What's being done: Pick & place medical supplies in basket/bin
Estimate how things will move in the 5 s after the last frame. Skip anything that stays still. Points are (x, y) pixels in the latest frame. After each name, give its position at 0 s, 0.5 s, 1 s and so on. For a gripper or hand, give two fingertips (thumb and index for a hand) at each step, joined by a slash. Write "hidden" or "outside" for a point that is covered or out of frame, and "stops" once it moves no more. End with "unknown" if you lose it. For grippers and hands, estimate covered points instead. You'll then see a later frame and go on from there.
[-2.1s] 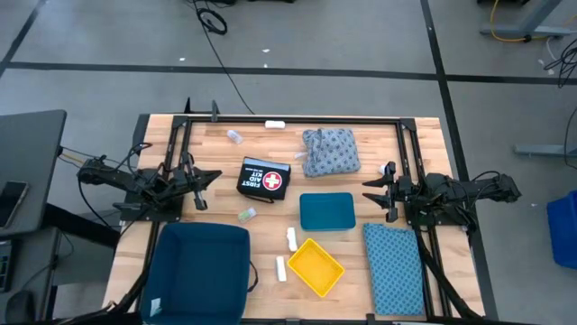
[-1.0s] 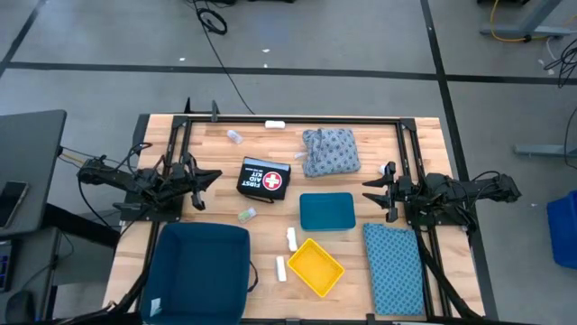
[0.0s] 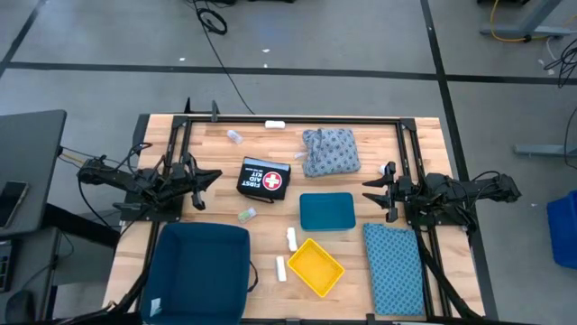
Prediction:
robot's left gripper: (222, 172)/(222, 172) (221, 171)/(222, 173) (222, 172)/(222, 174) (223, 173)/(225, 181) (224, 171)/(226, 184) stops
robot's right gripper: (362, 194)/(362, 184) (362, 194)/(362, 184) (363, 192)/(363, 182) (362, 188)/(363, 176) (356, 188)/(360, 173) (357, 181)/(364, 169) (360, 178)/(366, 166) (376, 175)/(383, 164) (383, 172)/(390, 161) (382, 175)/(389, 165) (383, 179)/(389, 169)

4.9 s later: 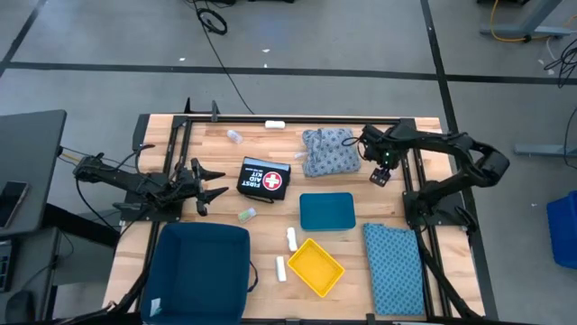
small clear bottle with white label: (387, 173) (388, 175) (386, 176) (376, 179) (337, 182) (317, 198) (320, 203) (322, 208) (320, 208) stops
robot's right gripper: (382, 178)/(388, 167) (385, 179)/(388, 173) (385, 181)/(388, 175) (371, 182)/(373, 176) (333, 187)/(334, 180) (313, 205)/(313, 197) (318, 211)/(318, 203) (322, 213)/(322, 205) (323, 213)/(323, 204) (320, 215)/(321, 202) (314, 208)/(316, 195)

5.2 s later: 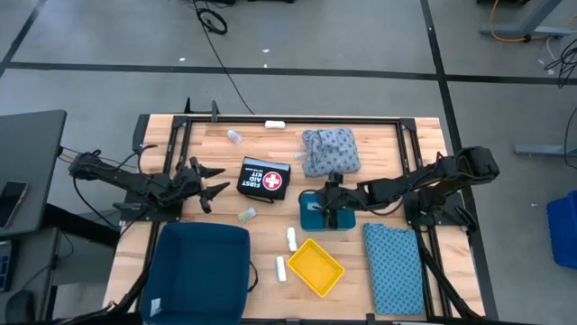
human hand: outside outside outside outside outside outside (204, 323)/(199, 310) (203, 317)/(198, 301) (202, 310)/(197, 292) (203, 298)/(198, 280) (204, 288)/(200, 270)
robot's left gripper: (226, 170)/(230, 182) (237, 169)/(240, 182) (244, 169)/(247, 182) (244, 168)/(247, 182) (249, 159)/(253, 171) (242, 137)/(248, 148) (237, 128)/(236, 140) (232, 116)/(230, 128) (236, 125)/(234, 136) (236, 116)/(234, 127) (244, 91)/(244, 103)
robot's right gripper: (313, 206)/(315, 193) (298, 213)/(297, 198) (295, 202)/(293, 187) (333, 184)/(333, 169) (344, 187)/(345, 174) (343, 190)/(344, 176) (343, 194)/(343, 180) stops

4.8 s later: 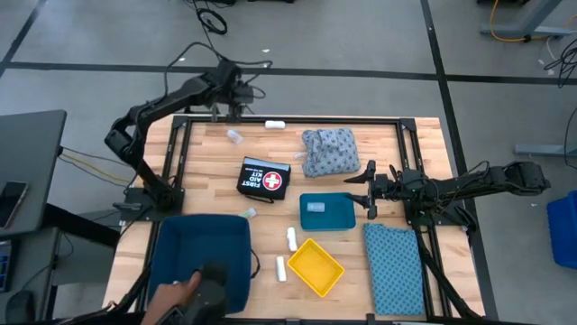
human hand: (203, 291)/(198, 273) (204, 287)/(200, 270) (201, 295)/(196, 279) (199, 300)/(193, 284) outside outside outside outside outside outside outside
robot's left gripper: (245, 92)/(245, 103) (245, 104)/(245, 114) (238, 117)/(237, 126) (242, 110)/(242, 117) (240, 124)/(245, 129) (247, 123)/(255, 125) (264, 148)/(268, 155) (283, 179)/(285, 187) (258, 188)/(262, 196) (240, 208)/(244, 215) (240, 217)/(245, 225)

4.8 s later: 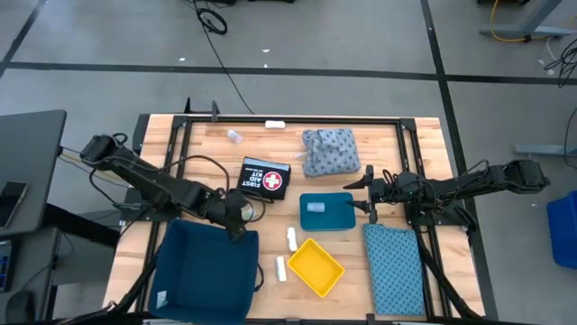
small clear bottle with green label: (247, 214) hidden hidden hidden hidden hidden (272, 200) (293, 201) (312, 208) (314, 214) (313, 217)
large dark blue fabric bin: (205, 273) (203, 272) (201, 271) (197, 270) (195, 269) (204, 268) (217, 268) stops
robot's left gripper: (240, 217)/(244, 225) (242, 212)/(248, 222) (242, 208)/(248, 218) (243, 210)/(249, 220) (245, 209)/(250, 217) (258, 208)/(260, 214) (267, 191)/(270, 198) (295, 199)/(296, 207) (314, 203)/(313, 210) (316, 211)/(315, 217) (315, 205)/(313, 221)

